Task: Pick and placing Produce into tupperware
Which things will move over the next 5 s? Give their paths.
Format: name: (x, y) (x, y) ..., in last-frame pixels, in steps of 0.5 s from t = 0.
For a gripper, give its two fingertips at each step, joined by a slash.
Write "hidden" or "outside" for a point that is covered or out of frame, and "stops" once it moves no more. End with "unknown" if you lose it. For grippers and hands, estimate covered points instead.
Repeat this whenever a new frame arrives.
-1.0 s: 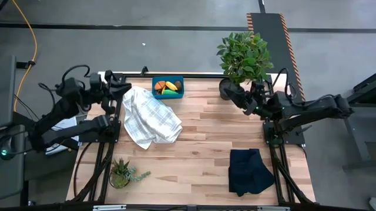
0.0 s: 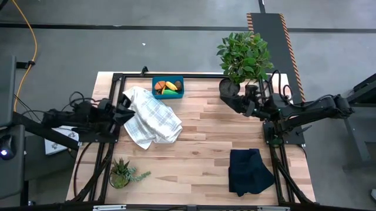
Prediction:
robot's left gripper: (137, 113)/(136, 115) (134, 116)/(133, 117) (141, 122)/(141, 123) (148, 127)/(147, 128) stops
robot's right gripper: (220, 97)/(220, 97) (221, 96)/(221, 96) (224, 99)/(224, 99) (234, 97)/(234, 97) (265, 96)/(265, 96) (278, 102)/(278, 102) (262, 105)/(262, 105) (242, 116)/(242, 116) (238, 118)/(238, 118) (235, 120)/(235, 120) (235, 120)/(235, 120)

